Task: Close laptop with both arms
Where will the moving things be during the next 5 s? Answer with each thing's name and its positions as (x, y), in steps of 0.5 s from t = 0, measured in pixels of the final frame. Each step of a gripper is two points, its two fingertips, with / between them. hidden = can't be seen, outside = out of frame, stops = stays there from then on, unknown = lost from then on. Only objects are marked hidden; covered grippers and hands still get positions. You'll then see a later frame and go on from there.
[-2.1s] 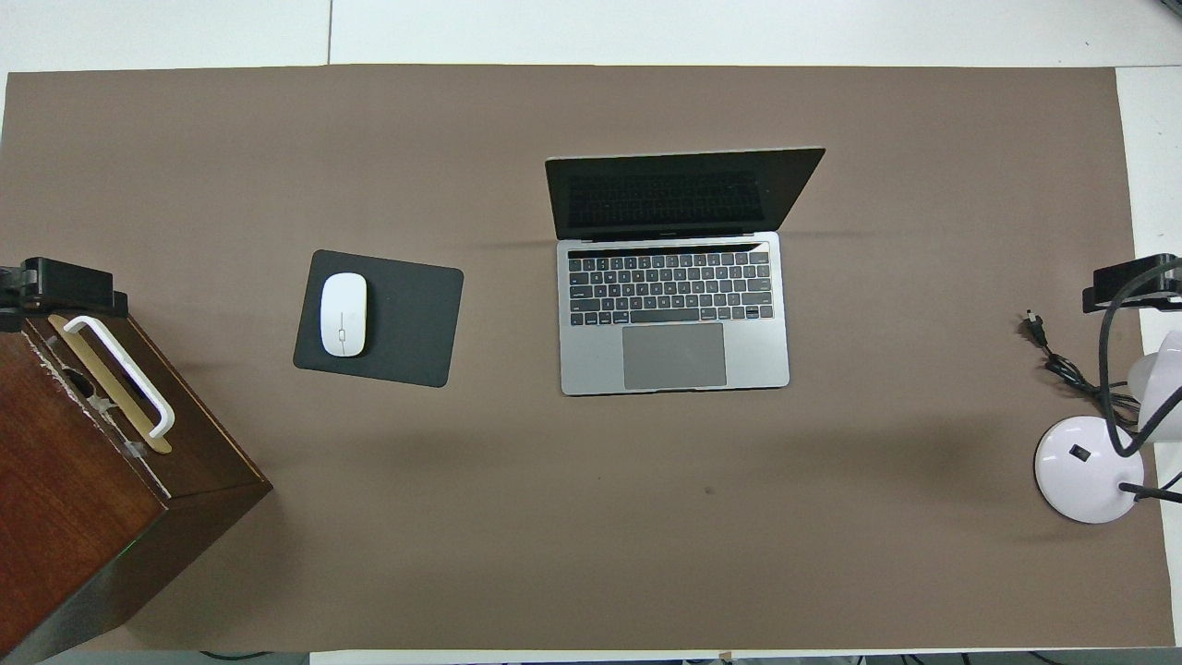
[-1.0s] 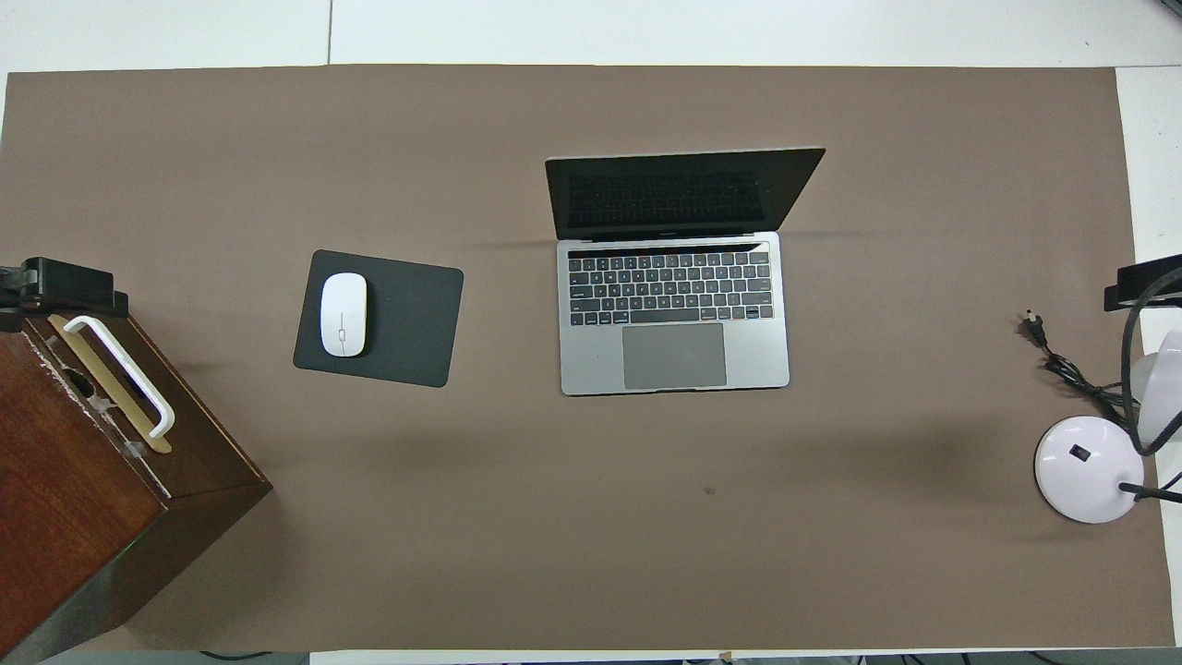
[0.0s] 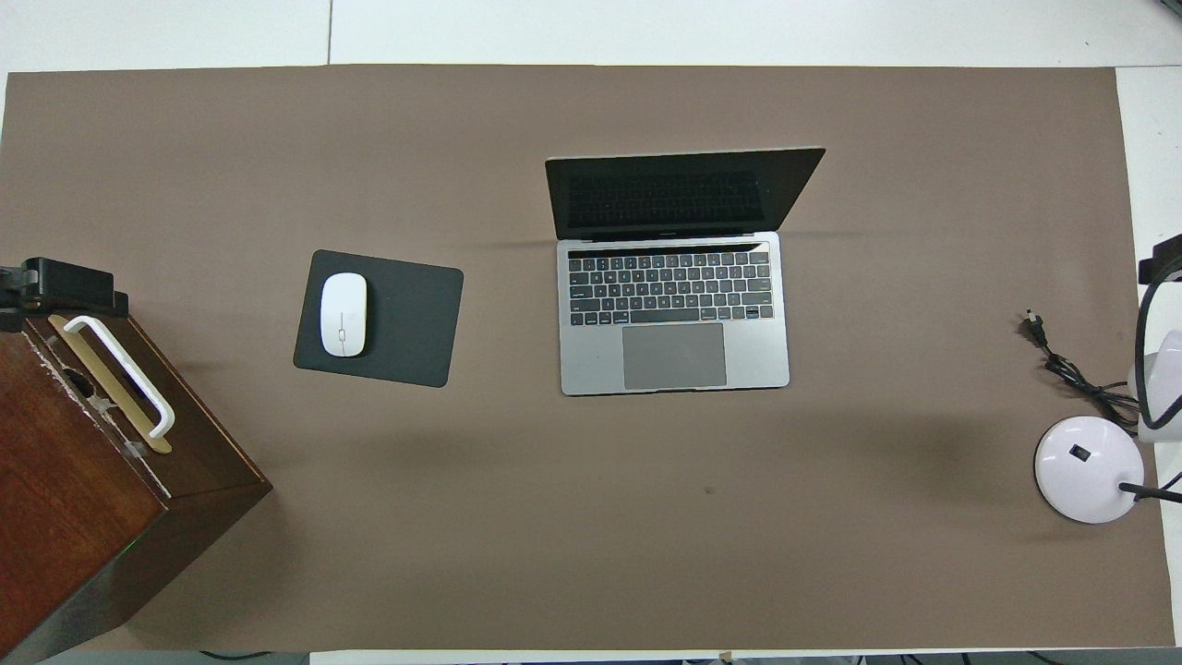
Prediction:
robot's left gripper: (116, 304)/(15, 319) (113, 304)/(25, 319) (79, 309)/(77, 310) (100, 279)/(99, 279) (197, 273)/(196, 274) (321, 290)/(320, 290) (396, 313)/(395, 312) (458, 327)/(457, 326) (512, 334)/(511, 334) (557, 350)/(557, 350) (568, 352)/(567, 352)
robot's right gripper: outside/(1155, 258) (1146, 197)/(1145, 197) (1118, 113)/(1117, 113) (1070, 73)/(1069, 73) (993, 56)/(993, 56) (987, 14)/(986, 14) outside outside outside outside (712, 44)/(712, 44)

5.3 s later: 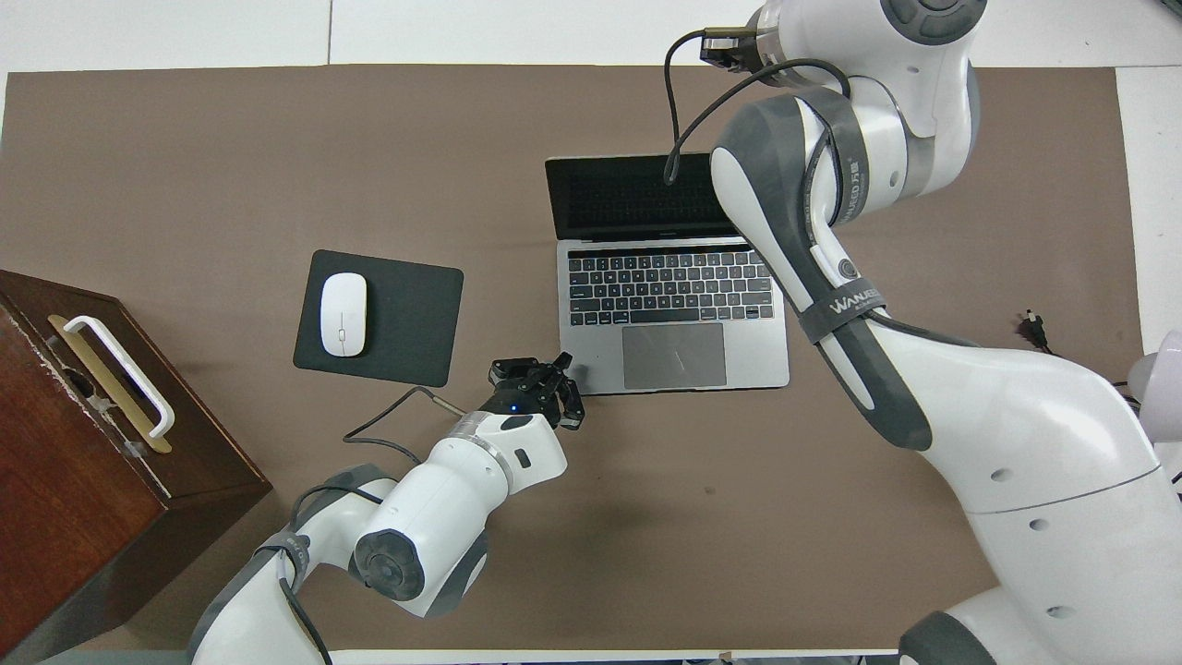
silver laptop: (678, 272) (678, 272) (678, 273) (678, 280) (678, 288) (678, 302) (678, 312) stops
robot's right gripper: (734, 59)/(733, 59) (749, 108)/(748, 108) (763, 137)/(763, 137) (755, 162)/(754, 162) (746, 179)/(745, 179) (743, 216)/(742, 216) (754, 259)/(753, 259) (763, 274)/(762, 274) (763, 285)/(762, 285) (760, 293)/(759, 293) (755, 296)/(754, 296)

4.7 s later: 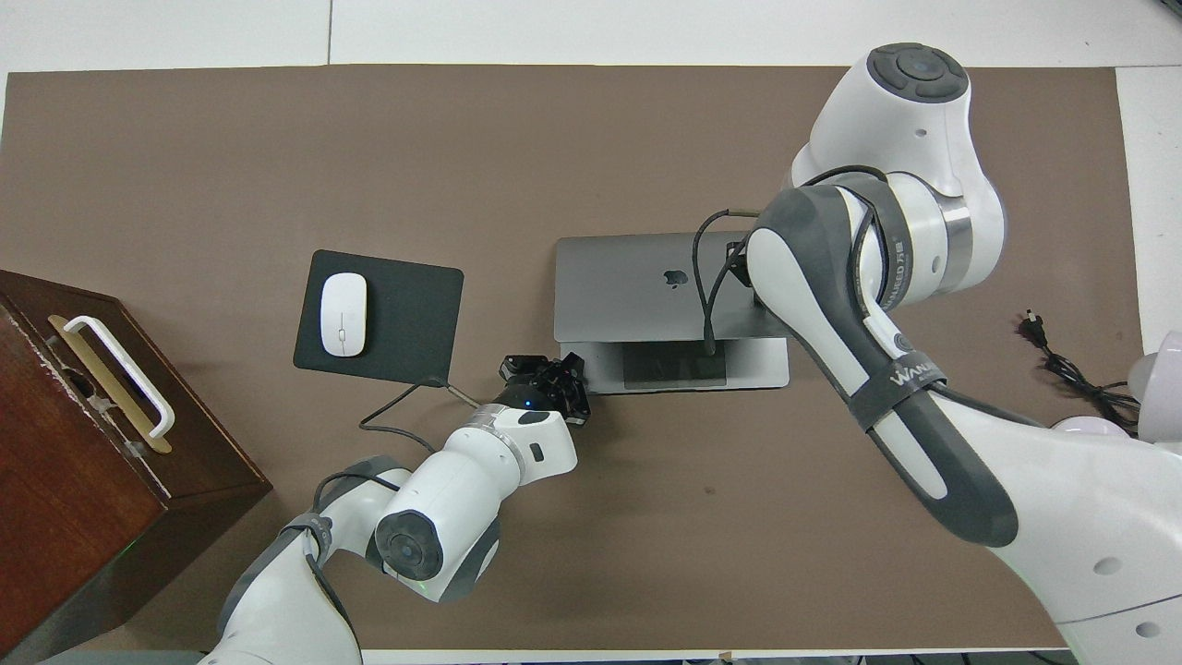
robot's right gripper: (759, 294)/(758, 294) (755, 296)/(754, 296) (754, 295)/(753, 294) (750, 295)/(749, 295) (748, 295)/(747, 295) (744, 297)/(743, 297) (739, 299)/(738, 299) (739, 299)/(738, 299) (740, 294)/(739, 294) (760, 277)/(759, 277) (843, 247)/(842, 247)

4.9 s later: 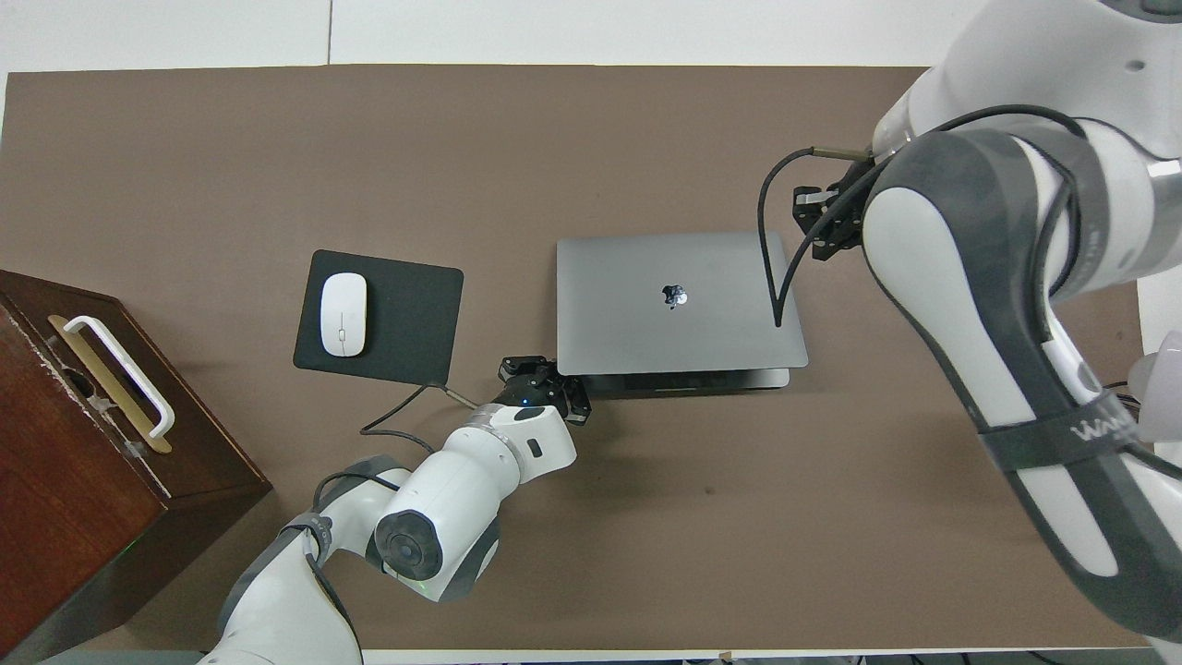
robot's left gripper: (574, 354)/(574, 354) (574, 356)/(574, 356) (571, 367)/(570, 367) (552, 400)/(551, 400) (503, 403)/(503, 402) (409, 391)/(408, 391) (314, 379)/(279, 373) (221, 366)/(126, 360) (141, 335)/(38, 337) (80, 288)/outside (112, 291)/(12, 300)
robot's right gripper: (818, 249)/(817, 249) (904, 243)/(903, 243) (980, 226)/(979, 226) (1037, 223)/(1032, 223) (1094, 216)/(1012, 215) (1107, 248)/(1011, 233) (1089, 270)/(993, 263) (1077, 269)/(980, 265) (1089, 267)/(986, 267) stops

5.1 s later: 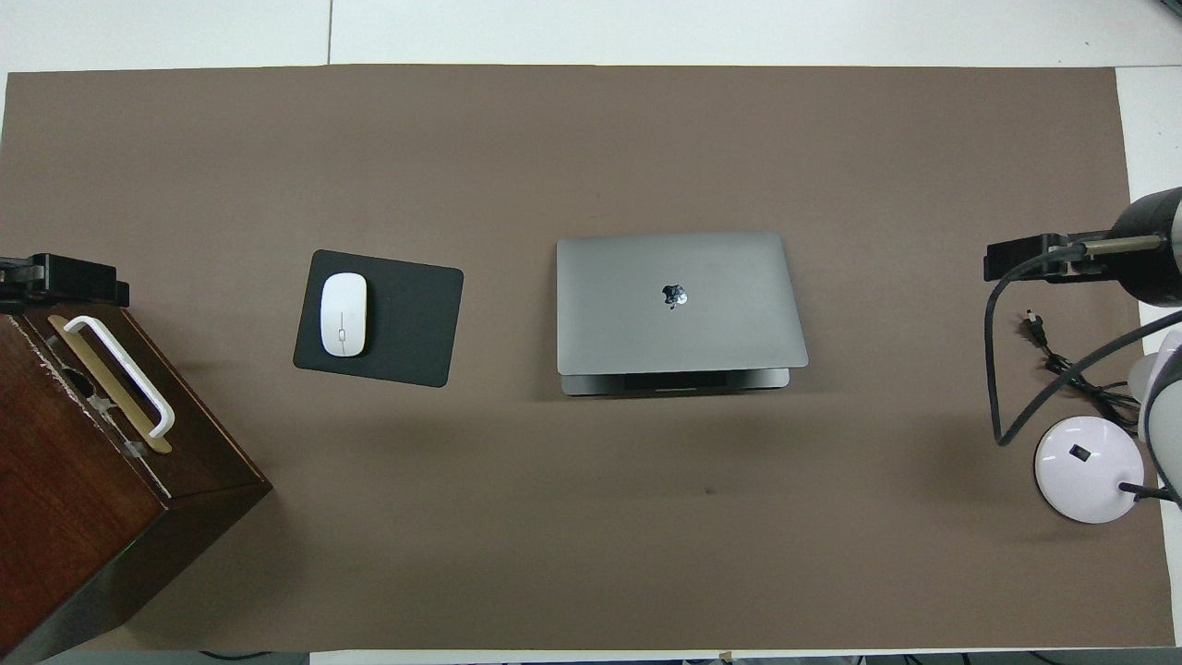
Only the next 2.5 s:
robot's right gripper: (1095, 267)/(992, 267) (1097, 268)/(994, 268) (1107, 270)/(1005, 268) (1112, 261)/(1009, 260) stops

